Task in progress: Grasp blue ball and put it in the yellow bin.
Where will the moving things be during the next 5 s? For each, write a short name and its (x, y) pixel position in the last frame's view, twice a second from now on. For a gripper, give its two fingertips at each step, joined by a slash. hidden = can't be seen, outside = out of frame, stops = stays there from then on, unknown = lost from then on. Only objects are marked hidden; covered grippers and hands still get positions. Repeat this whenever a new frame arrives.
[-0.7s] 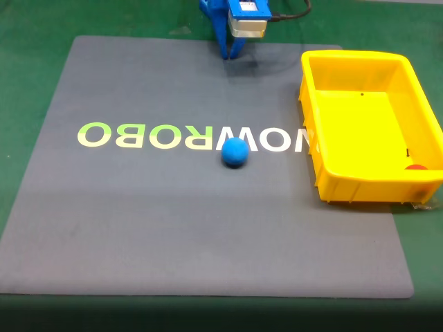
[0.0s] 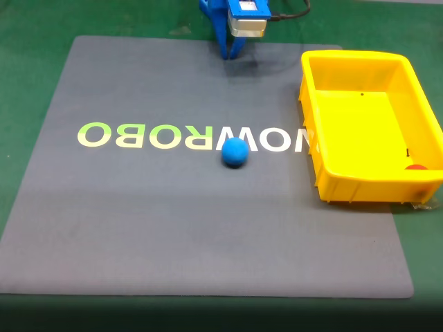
blue ball: (235, 151) (235, 151) (235, 151) (235, 151) (235, 151) (238, 148) (242, 141) (247, 135) (342, 75) (399, 39) (395, 53)
robot gripper: (226, 58)/(232, 57) (216, 54)/(250, 53) (206, 82)/(253, 81) (201, 126)/(249, 126) (208, 151)/(254, 149) (216, 157)/(256, 156) (225, 152)/(258, 151) (233, 146)/(259, 147) (328, 90)/(353, 86) (386, 56)/(410, 50) (361, 54)/(383, 48)

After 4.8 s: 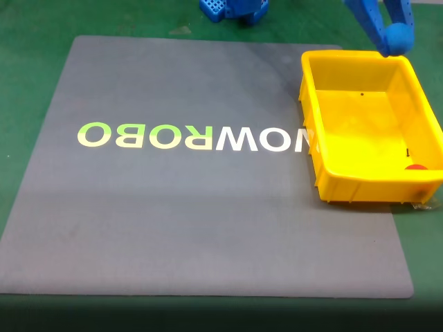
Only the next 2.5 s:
blue ball: (399, 39) (390, 75) (382, 111) (377, 133) stops
robot gripper: (386, 56)/(410, 49) (325, 52)/(343, 48) (264, 48)/(277, 46) (226, 47)/(235, 47) (222, 53)/(230, 53) (219, 57)/(226, 57)

